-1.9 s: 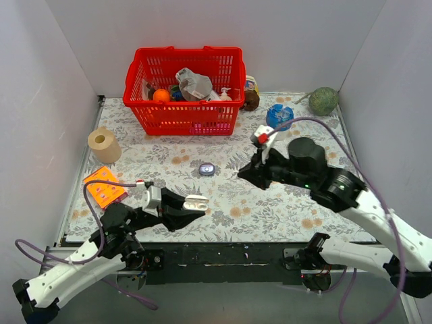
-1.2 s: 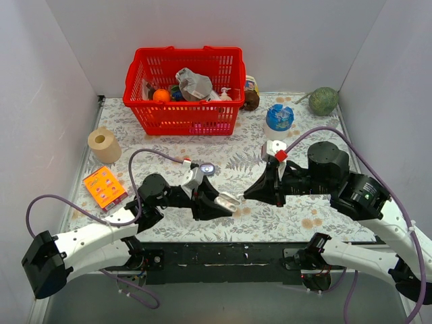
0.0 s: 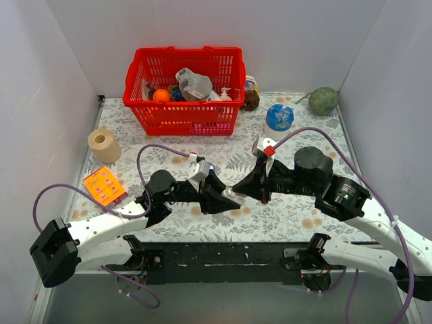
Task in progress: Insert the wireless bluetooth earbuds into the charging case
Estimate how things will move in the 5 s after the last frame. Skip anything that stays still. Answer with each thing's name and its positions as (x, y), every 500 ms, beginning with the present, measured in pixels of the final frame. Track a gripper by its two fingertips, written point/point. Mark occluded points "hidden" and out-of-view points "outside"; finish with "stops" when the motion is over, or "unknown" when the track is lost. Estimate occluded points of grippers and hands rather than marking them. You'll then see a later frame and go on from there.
white charging case: (233, 196) (233, 193) (233, 191) (225, 188) (193, 188) stops
white earbud: (229, 191) (230, 192) (232, 209) (233, 282) (232, 285) (232, 286) hidden hidden hidden hidden hidden
robot's left gripper: (241, 198)/(240, 205) (241, 196)/(241, 203) (240, 194)/(241, 201) (233, 191)/(235, 197) (200, 188)/(204, 194) stops
robot's right gripper: (233, 187)/(233, 187) (233, 187)/(233, 187) (233, 186)/(233, 186) (242, 178)/(242, 178) (245, 236)/(251, 228) (244, 284)/(245, 272) (230, 285)/(230, 276) (233, 290)/(232, 283) (235, 293)/(234, 286) stops

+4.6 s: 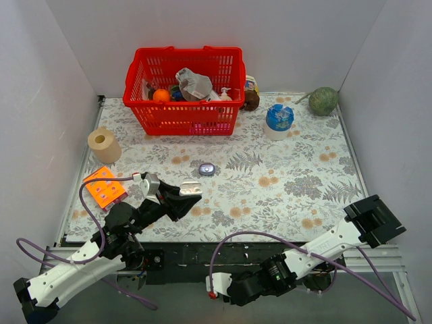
white charging case: (190, 189) (190, 189) (190, 189) (191, 189) (191, 189) (192, 189) (193, 188) (193, 189) (200, 192) (195, 188) (194, 188)
white earbud: hidden hidden hidden hidden hidden hidden hidden (223, 201) (227, 203) (244, 200) (244, 200)
robot's left gripper: (197, 190)/(201, 195) (197, 190)/(201, 195) (197, 190)/(201, 195) (197, 190)/(201, 195) (198, 190)/(201, 195) (199, 189)/(202, 194) (200, 189)/(203, 194) (200, 190)/(203, 196) (206, 193)/(209, 199) (200, 188)/(203, 193) (199, 188)/(203, 193)
robot's right gripper: (234, 294)/(233, 287) (232, 295)/(232, 286) (231, 287)/(231, 278) (231, 275)/(231, 275) (232, 262)/(232, 262) (228, 219)/(228, 219) (220, 202)/(220, 202) (225, 202)/(225, 202) (228, 201)/(228, 201) (242, 197)/(242, 197) (243, 196)/(245, 196)

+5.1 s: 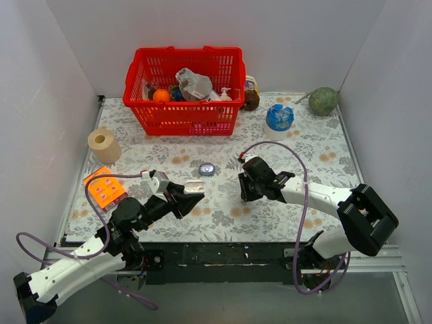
robot's right gripper: (242, 196)/(246, 195) (244, 196)/(248, 194) (253, 205)/(253, 205) (247, 204)/(247, 204) (238, 201)/(238, 201) (232, 194)/(237, 189) (230, 202)/(235, 197) (231, 202)/(236, 197) (232, 200)/(237, 195) (237, 195)/(239, 193) (243, 190)/(243, 190)

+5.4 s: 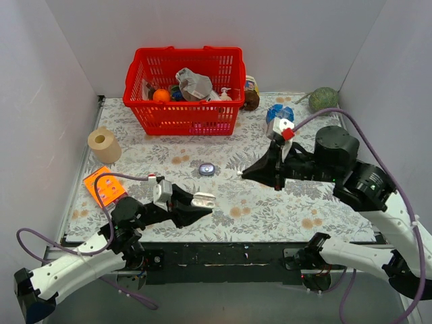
white charging case: (203, 200) (217, 209) (217, 212) (216, 212) (216, 211) stops
white earbud: (240, 173) (223, 215) (216, 212) (212, 210) (211, 209) (210, 208) (209, 208) hidden hidden hidden hidden
robot's left gripper: (211, 202)/(212, 209) (226, 212)/(226, 219) (226, 216)/(225, 223) (226, 216)/(224, 223) (225, 213)/(224, 221) (225, 212)/(224, 220) stops
robot's right gripper: (240, 173)/(240, 173) (225, 214)/(225, 214) (217, 212)/(217, 212) (214, 209)/(214, 209) (215, 207)/(215, 207) (213, 206)/(213, 206) (210, 208)/(210, 208) (216, 199)/(219, 190) (218, 192)/(218, 192) (215, 200)/(215, 200) (216, 204)/(216, 204)

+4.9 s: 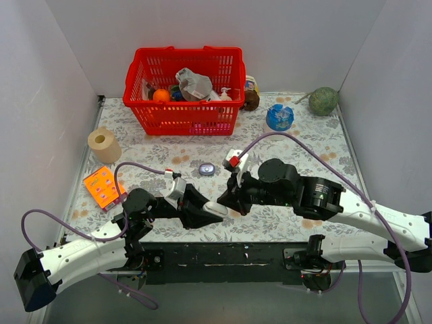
white charging case: (215, 209) (214, 207) (213, 202) (211, 203) (210, 204) (208, 206) (204, 207) stops
robot's left gripper: (223, 209)/(223, 217) (222, 207)/(222, 215) (220, 202)/(221, 209) (220, 204)/(221, 212) (220, 206)/(220, 214) (218, 205)/(219, 214) (213, 203)/(214, 212) stops
robot's right gripper: (217, 202)/(217, 202) (223, 201)/(229, 192) (210, 217)/(221, 193) (212, 208)/(226, 186) (215, 202)/(231, 181) (217, 196)/(233, 176) (211, 208)/(221, 181) (202, 213)/(213, 182) (200, 208)/(213, 179) (200, 208)/(214, 179) (200, 204)/(215, 177)

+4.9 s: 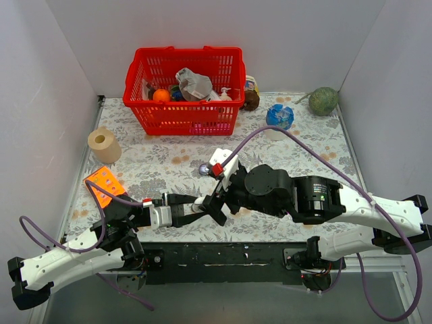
white charging case: (204, 205) (202, 203) (201, 203) (202, 204) (202, 205) (204, 203) (205, 201) (209, 194) (217, 191) (224, 191) (229, 190)
robot's left gripper: (213, 201)/(214, 211) (210, 199)/(211, 209) (210, 200)/(212, 210) (211, 201)/(213, 211) (212, 200)/(213, 209) (214, 195)/(216, 204) (215, 198)/(218, 206) (216, 197)/(218, 205) (222, 197)/(227, 199) (226, 197)/(235, 197) (196, 193)/(217, 189)
robot's right gripper: (200, 204)/(215, 177) (201, 212)/(212, 181) (213, 167)/(213, 166) (201, 186)/(205, 179) (198, 195)/(202, 189) (218, 183)/(227, 174) (211, 189)/(222, 176) (206, 195)/(216, 183) (239, 186)/(252, 180) (242, 190)/(255, 184) (245, 192)/(258, 186)

